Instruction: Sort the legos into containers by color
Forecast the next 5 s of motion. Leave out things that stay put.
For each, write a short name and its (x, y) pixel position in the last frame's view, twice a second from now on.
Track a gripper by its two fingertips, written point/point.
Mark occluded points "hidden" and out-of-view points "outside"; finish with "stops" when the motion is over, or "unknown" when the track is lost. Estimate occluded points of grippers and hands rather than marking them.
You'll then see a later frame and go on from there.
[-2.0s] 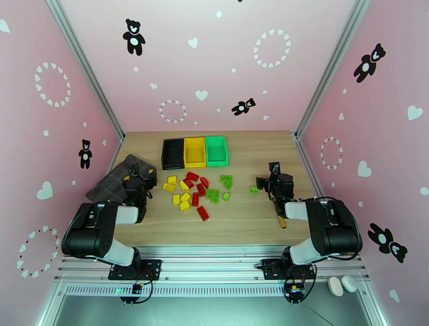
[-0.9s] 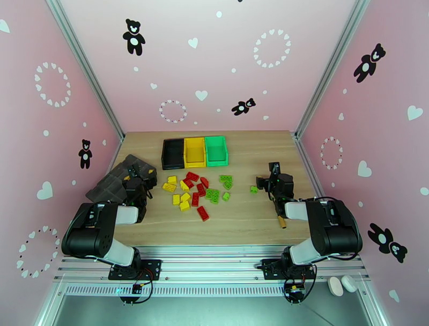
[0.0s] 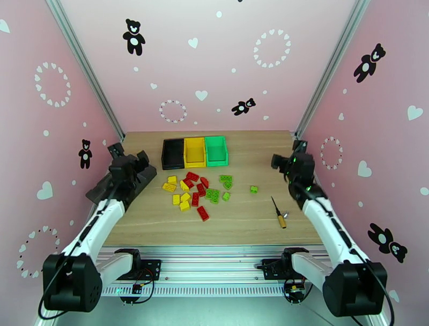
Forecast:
long red lego brick: (202, 213) (202, 213) (202, 213) (202, 213) (204, 213) (207, 201) (219, 166) (216, 159) (213, 153) hidden hidden
left gripper: (123, 168)/(141, 169) (137, 186)/(146, 178) (153, 213)/(160, 205) (148, 218)/(156, 210) (149, 221)/(156, 212) (163, 213)/(171, 205) (189, 182)/(198, 175) (192, 171)/(200, 164) (184, 176)/(193, 171) (181, 188)/(192, 185) (185, 194)/(197, 192)
right gripper: (283, 170)/(299, 168) (271, 186)/(283, 184) (217, 202)/(231, 200) (200, 214)/(214, 209) (200, 215)/(208, 211) (203, 202)/(211, 199) (216, 166)/(223, 167) (215, 153)/(225, 157) (215, 155)/(226, 159) (217, 168)/(229, 171) (220, 181)/(233, 183)

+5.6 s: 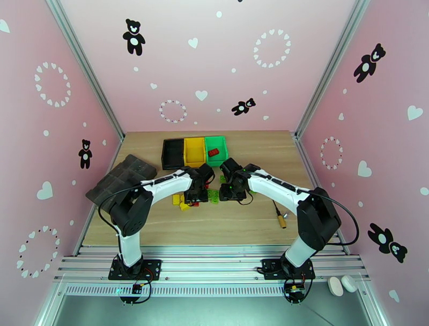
long red lego brick: (195, 199) (196, 199) (196, 199) (199, 192) (207, 174) (215, 160) (217, 156) stops
left gripper: (189, 202)/(203, 201) (190, 201)/(202, 200) (192, 201)/(201, 200) (195, 193)/(203, 192) (203, 176)/(210, 174) (208, 161)/(216, 157) (206, 156)/(216, 151) (199, 164)/(210, 161) (195, 180)/(207, 177) (191, 193)/(204, 190) (193, 196)/(207, 193)
right gripper: (224, 197)/(238, 198) (224, 197)/(238, 197) (225, 196)/(239, 197) (227, 192)/(240, 193) (231, 182)/(243, 185) (236, 174)/(246, 179) (239, 172)/(248, 178) (237, 176)/(247, 180) (230, 184)/(242, 187) (225, 191)/(238, 193) (226, 191)/(239, 193)

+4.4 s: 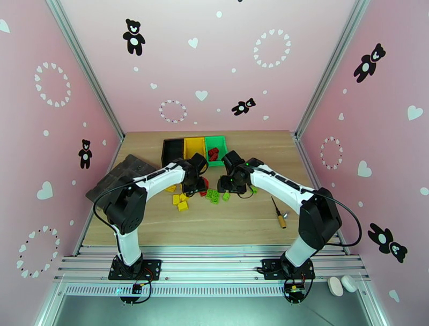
long red lego brick: (202, 190) hidden (202, 190) (202, 189) (199, 190) (199, 187) (212, 171) (219, 152) (218, 153) (218, 154) hidden
green lego brick: (209, 194) (212, 193) (216, 191) stops
left gripper: (191, 192)/(204, 190) (192, 195)/(207, 192) (195, 195)/(211, 191) (195, 192)/(210, 188) (194, 191)/(203, 189) (195, 189)/(203, 187) (208, 173)/(215, 170) (216, 154)/(222, 151) (211, 154)/(221, 149) (193, 165)/(204, 162) (174, 188)/(185, 183)
right gripper: (225, 191)/(238, 193) (226, 191)/(239, 193) (228, 190)/(241, 192) (229, 189)/(242, 192) (229, 189)/(242, 192) (227, 188)/(240, 191) (231, 180)/(241, 185) (235, 177)/(245, 182) (238, 177)/(247, 182) (226, 174)/(237, 177) (207, 176)/(220, 177)

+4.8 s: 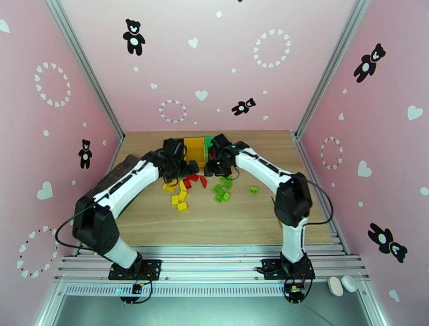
curved red lego brick: (203, 181) (203, 181) (203, 181) (204, 181) (214, 167) (220, 154) stops
left gripper: (177, 183)/(188, 180) (169, 194)/(179, 189) (162, 206)/(169, 198) (162, 204)/(170, 196) (179, 183)/(187, 176) (194, 161)/(202, 155) (188, 165)/(197, 160) (183, 171)/(193, 167) (185, 174)/(197, 171) (187, 176)/(201, 175) (190, 177)/(203, 177)
right gripper: (209, 174)/(223, 176) (204, 178)/(217, 178) (199, 182)/(212, 180) (200, 182)/(208, 180) (211, 167)/(217, 167) (218, 149)/(227, 153) (216, 150)/(226, 154) (217, 158)/(229, 162) (223, 171)/(235, 173) (226, 178)/(240, 180) (227, 177)/(241, 179)

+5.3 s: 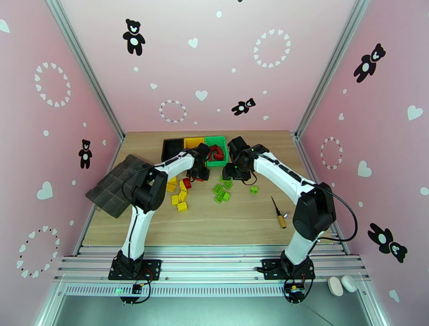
long red lego brick: (198, 178) (205, 172) (213, 159) (216, 148) (215, 152) stops
red lego brick: (187, 183) (187, 183) (187, 183) (187, 183) (187, 183) (187, 183) (187, 183) (187, 183) (187, 183) (188, 184) (197, 182)
long yellow lego brick: (169, 187) (169, 187) (169, 187) (169, 187) (169, 187) (169, 187) (169, 187) (167, 187) (162, 187) (158, 186) (158, 186)
curved yellow lego brick: (182, 186) (182, 186) (182, 186) (182, 186) (182, 186) (182, 186) (182, 186) (179, 186) (173, 187) (170, 188) (170, 188)
left gripper: (191, 178)/(204, 178) (199, 172)/(212, 171) (206, 160)/(218, 157) (209, 148)/(221, 143) (203, 157)/(215, 152) (191, 176)/(204, 173) (185, 185)/(197, 182) (180, 186)/(194, 182) (179, 186)/(193, 182) (181, 186)/(193, 183) (193, 183)/(201, 181)
right gripper: (228, 177)/(241, 179) (231, 175)/(243, 180) (235, 173)/(245, 178) (239, 171)/(249, 177) (240, 174)/(250, 180) (239, 181)/(249, 186) (241, 184)/(251, 190) (241, 186)/(251, 191) (240, 187)/(250, 192) (238, 186)/(249, 191) (235, 183)/(246, 188)

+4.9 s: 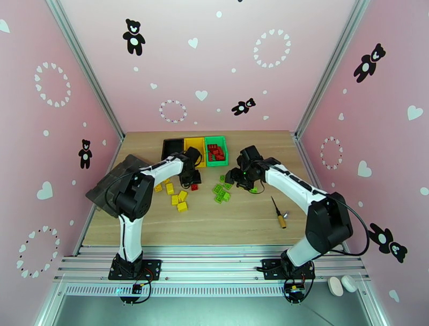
red lego brick: (194, 185) (208, 170) (215, 161) (216, 158) (217, 154) stops
left gripper: (190, 186)/(198, 184) (205, 171)/(212, 168) (209, 162)/(217, 158) (207, 157)/(216, 153) (205, 153)/(216, 148) (186, 177)/(198, 173) (177, 190)/(189, 188) (177, 192)/(190, 190) (178, 194)/(191, 193) (177, 197)/(189, 196) (178, 198)/(188, 197)
right gripper: (237, 185)/(247, 190) (230, 175)/(240, 180) (230, 171)/(239, 176) (233, 172)/(242, 177) (236, 172)/(245, 178) (225, 184)/(236, 188) (219, 192)/(232, 194) (219, 194)/(232, 196) stops

